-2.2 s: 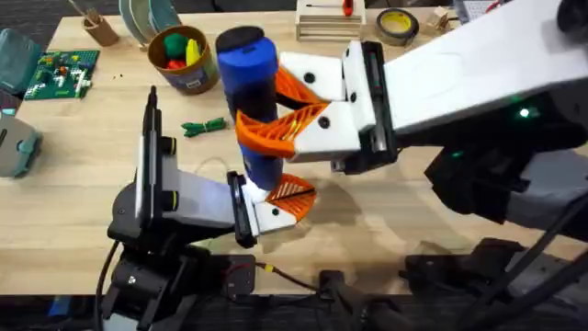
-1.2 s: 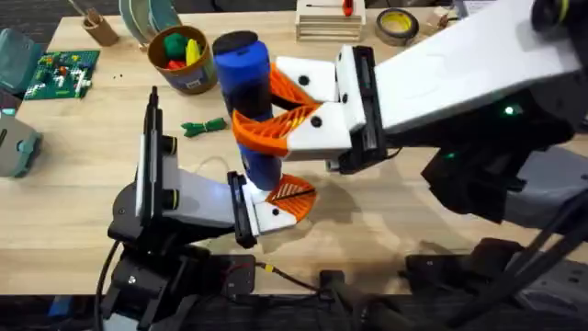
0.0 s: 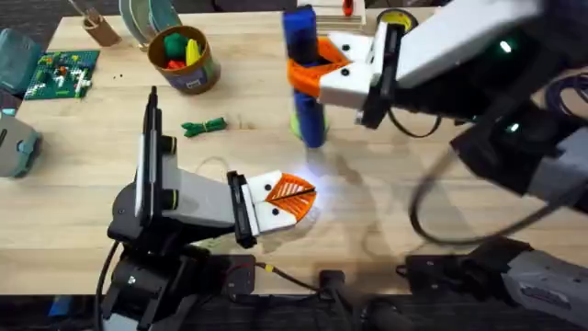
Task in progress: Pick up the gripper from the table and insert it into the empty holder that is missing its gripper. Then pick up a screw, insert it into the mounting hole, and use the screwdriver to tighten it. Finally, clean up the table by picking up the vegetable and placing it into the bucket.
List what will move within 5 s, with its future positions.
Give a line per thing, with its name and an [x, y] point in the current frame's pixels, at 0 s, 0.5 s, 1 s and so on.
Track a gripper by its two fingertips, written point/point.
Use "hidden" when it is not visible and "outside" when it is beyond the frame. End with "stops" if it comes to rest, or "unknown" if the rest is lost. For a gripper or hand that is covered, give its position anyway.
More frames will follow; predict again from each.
blue electric screwdriver: [307, 78] [352, 48] [369, 86] stops
left gripper: [315, 188]/[316, 192] [315, 188]/[316, 192] [315, 188]/[316, 192] [315, 188]/[316, 192] [314, 186]/[317, 195] [310, 176]/[322, 210] [282, 154]/[310, 184] [247, 135]/[290, 153] [198, 126]/[247, 110] [191, 116]/[245, 100] [175, 129]/[226, 105]
right gripper: [288, 68]/[300, 42] [329, 40]/[348, 18] [345, 86]/[361, 74] [343, 84]/[361, 71] [347, 76]/[367, 59] [371, 40]/[404, 9] [371, 40]/[404, 9] [371, 40]/[404, 9] [371, 40]/[404, 9] [372, 43]/[405, 12] [373, 51]/[408, 17]

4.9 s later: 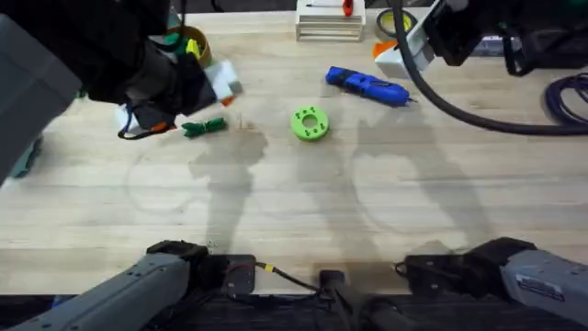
green toy asparagus bundle: [204, 127] [205, 127] [206, 127] [206, 126] [204, 124] [199, 113] [189, 90] [179, 66] [171, 62] stops
left gripper: [174, 128]/[227, 105] [183, 136]/[221, 106] [192, 145]/[215, 106] [198, 144]/[214, 110] [202, 137]/[214, 116] [199, 123]/[209, 110] [183, 100]/[193, 85] [167, 77]/[177, 60] [147, 63]/[163, 35] [113, 33]/[159, 21] [152, 18]/[220, 11]
right gripper: [373, 51]/[408, 17] [373, 51]/[408, 17] [373, 51]/[408, 17] [373, 51]/[408, 17] [373, 51]/[408, 17] [373, 51]/[408, 18] [373, 51]/[408, 18] [374, 51]/[409, 18] [376, 49]/[412, 17] [388, 40]/[434, 10] [409, 36]/[469, 6]

